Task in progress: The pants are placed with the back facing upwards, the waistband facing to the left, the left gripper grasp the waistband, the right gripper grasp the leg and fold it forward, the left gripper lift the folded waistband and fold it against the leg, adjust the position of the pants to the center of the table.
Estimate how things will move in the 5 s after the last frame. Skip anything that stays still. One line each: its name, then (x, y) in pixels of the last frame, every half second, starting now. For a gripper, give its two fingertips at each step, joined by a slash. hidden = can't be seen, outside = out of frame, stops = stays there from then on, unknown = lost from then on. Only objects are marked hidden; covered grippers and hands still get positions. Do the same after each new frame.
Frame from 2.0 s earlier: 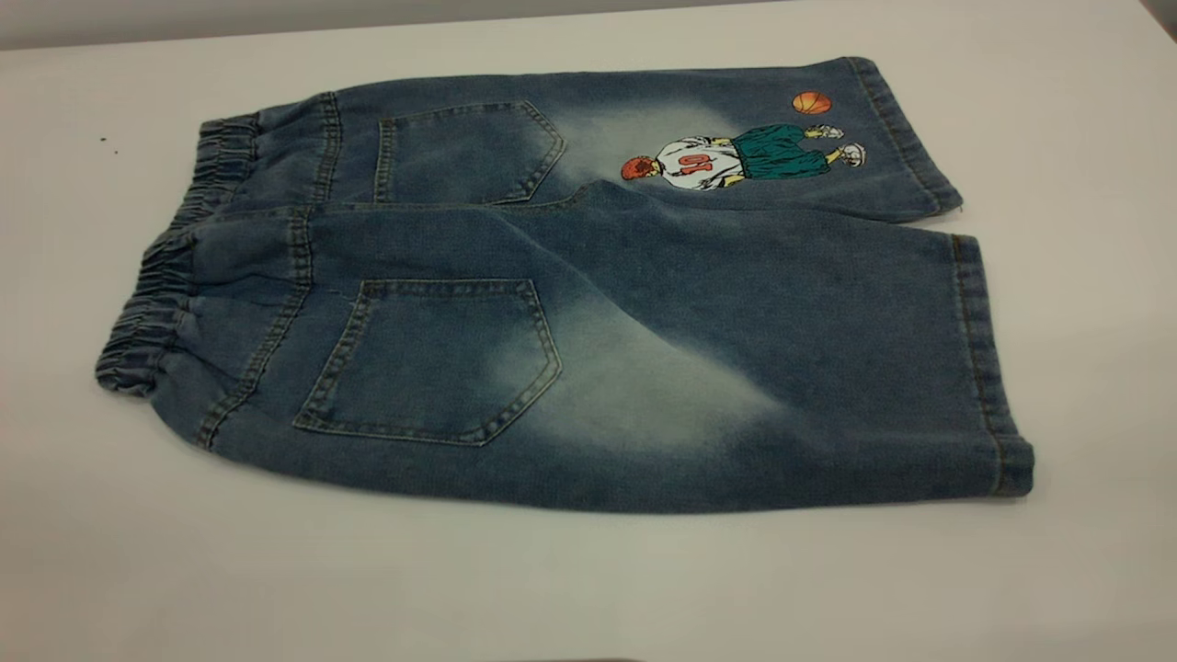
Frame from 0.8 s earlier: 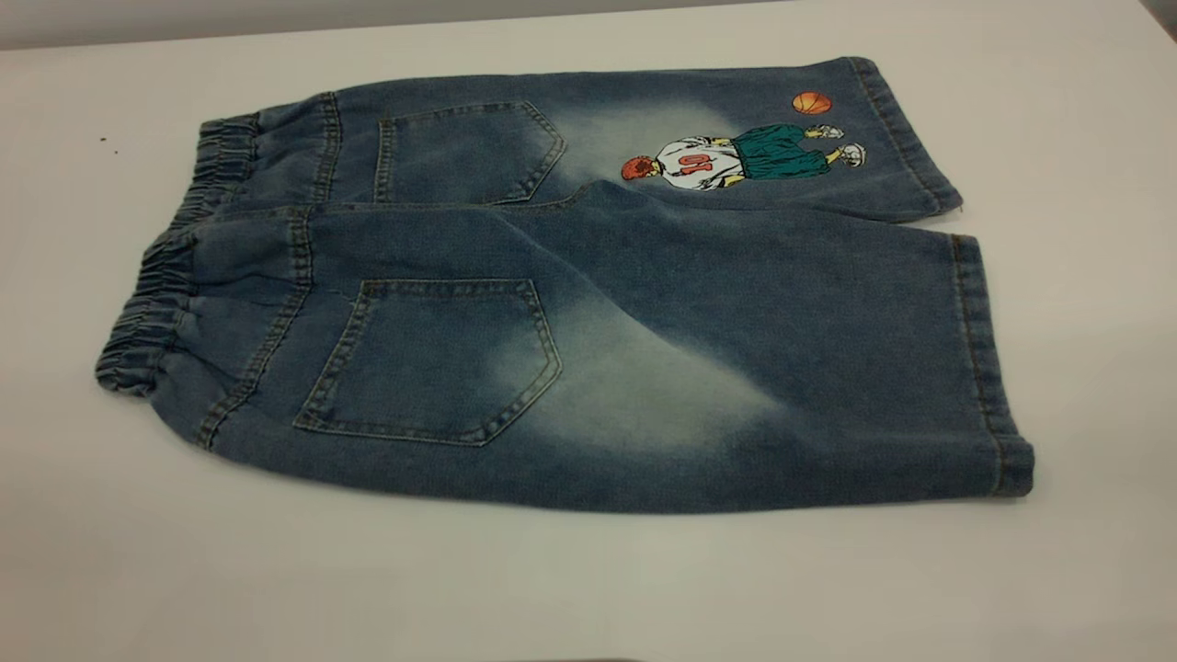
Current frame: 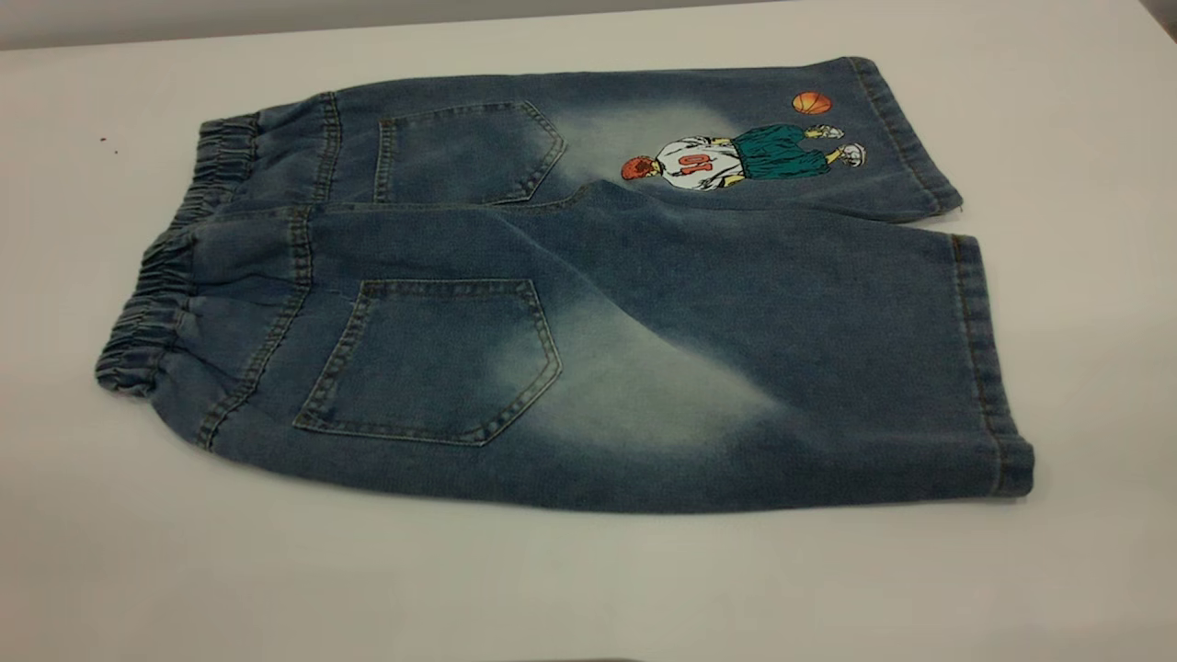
blue denim pants: (579, 291) (579, 291) (579, 291) (579, 291) (579, 291) (579, 291) (566, 294) (557, 296) stops
left gripper: outside outside outside (75, 261)/(1, 285) (145, 308)/(18, 337) (177, 373)/(59, 395) (158, 363)/(129, 370) (128, 267)/(104, 271) (120, 224)/(95, 226) stops
right gripper: outside outside outside outside outside outside outside outside (1056, 359)/(1089, 401) (945, 497)/(980, 577) (863, 520)/(886, 593)

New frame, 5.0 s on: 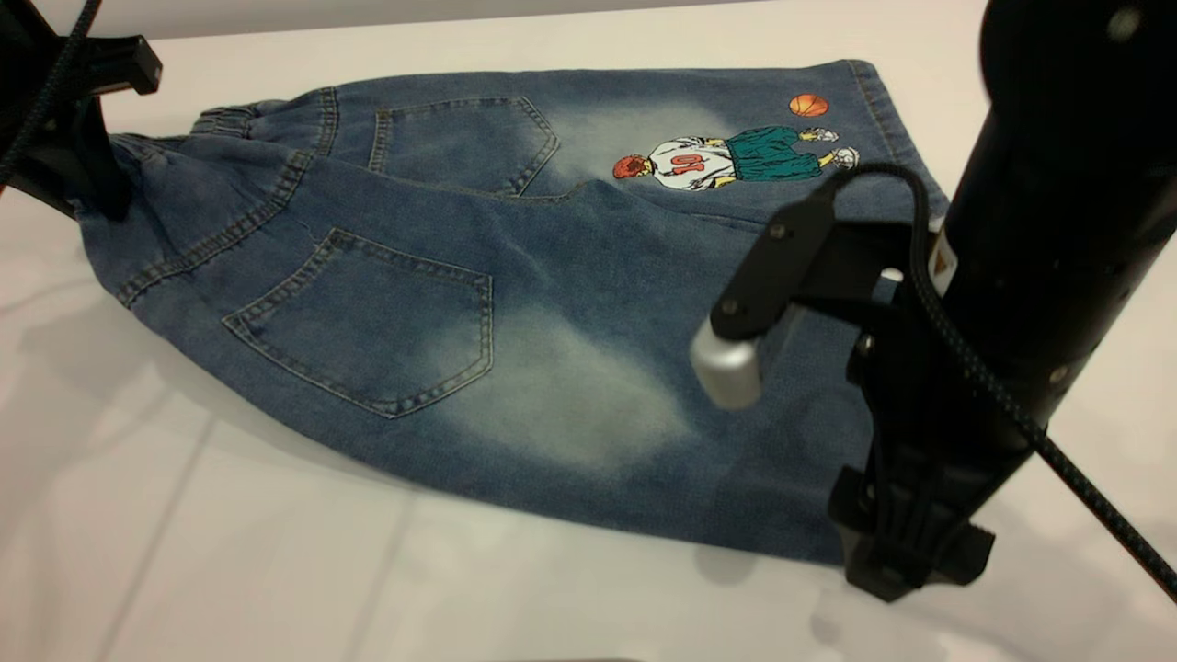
blue denim pants: (550, 296) (550, 296) (543, 274) (538, 215) (606, 145) (586, 189) (588, 193) (588, 193) (588, 193) (588, 193) (579, 177)
left gripper: (120, 217)/(94, 221) (120, 217)/(94, 221) (120, 202)/(94, 206) (125, 158)/(102, 163) (175, 69)/(153, 80) (229, 24)/(207, 35) (261, 48)/(239, 57) (267, 54)/(243, 61) (268, 55)/(244, 62) (268, 55)/(245, 62) (269, 43)/(246, 51)
right gripper: (857, 520)/(879, 592) (857, 544)/(877, 601) (857, 448)/(875, 477) (857, 228)/(883, 243) outside outside (963, 85)/(1046, 62) (943, 234)/(1063, 225) (900, 309)/(1011, 304) (901, 348)/(947, 349) (877, 255)/(898, 259)

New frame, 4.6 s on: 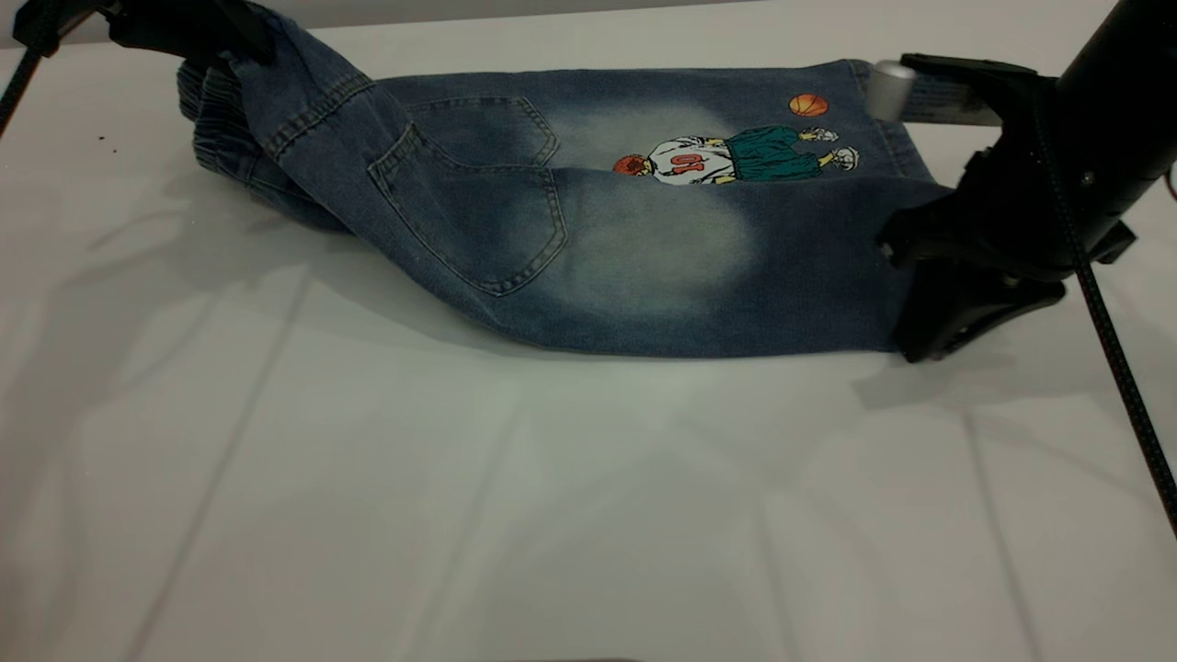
blue denim pants: (588, 193) (576, 171) (570, 141) (567, 123) (558, 135) stops
left gripper: (268, 55)/(245, 62) (270, 39)/(246, 47) outside outside (257, 62)/(235, 72) (254, 50)/(230, 59) outside outside outside (291, 90)/(263, 103) (324, 122)/(295, 137)
right gripper: (907, 355)/(927, 357) (866, 216)/(887, 221) (871, 93)/(895, 98) (886, 18)/(912, 22) (852, 9)/(896, 18) (766, 52)/(843, 63) (601, 176)/(678, 168) outside outside outside outside

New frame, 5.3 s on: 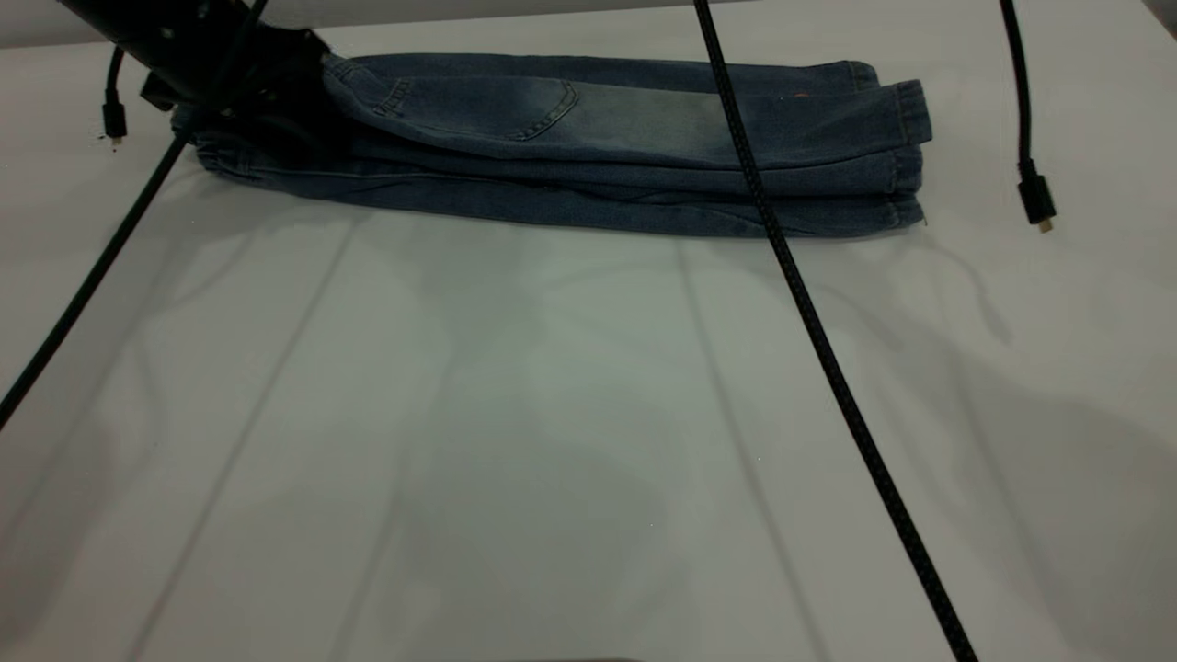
left gripper: (346, 143)/(316, 160) outside outside outside outside (364, 35)/(316, 52) (275, 43)/(231, 67) (246, 76)/(202, 100) (241, 95)/(199, 112) (243, 106)/(210, 118) (264, 89)/(242, 99)
right gripper: outside outside outside outside outside (474, 24)/(557, 42) (566, 89)/(646, 89) (583, 98)/(662, 93) (583, 96)/(662, 89) (583, 93)/(661, 86) (594, 135)/(666, 128)

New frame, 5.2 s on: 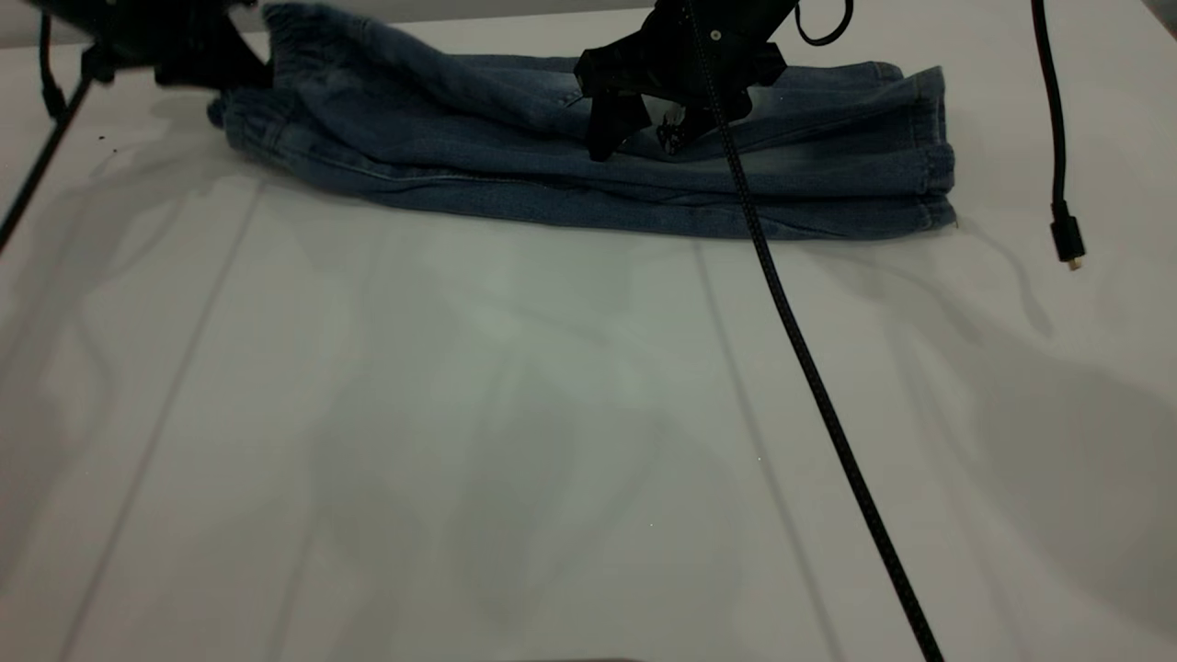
blue denim pants: (581, 136) (580, 139) (580, 142) (594, 142) (635, 139) (668, 141) (677, 151) (675, 158) (647, 168) (569, 194) (535, 204)
left gripper: (274, 79)/(254, 88) outside outside outside outside outside outside (686, 86)/(671, 91) (675, 184)/(659, 187) (575, 218)/(558, 219) (544, 160)/(527, 161)

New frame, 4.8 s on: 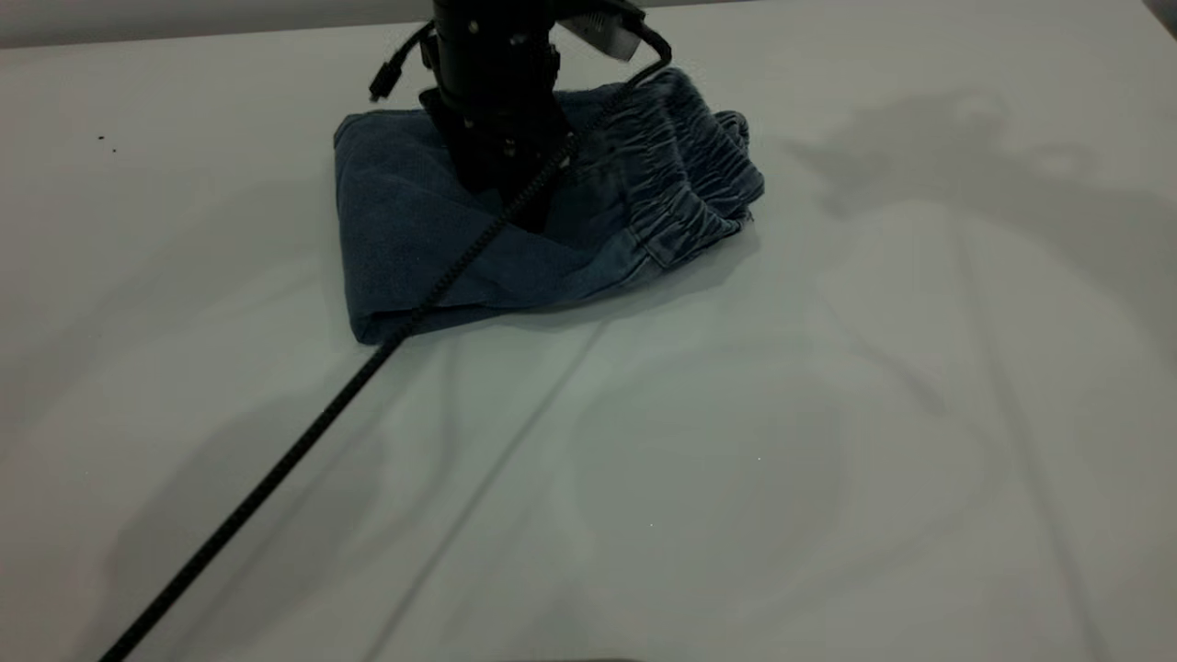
left gripper: (541, 228)/(524, 228) (546, 109)/(530, 110) outside outside outside outside outside outside outside outside outside

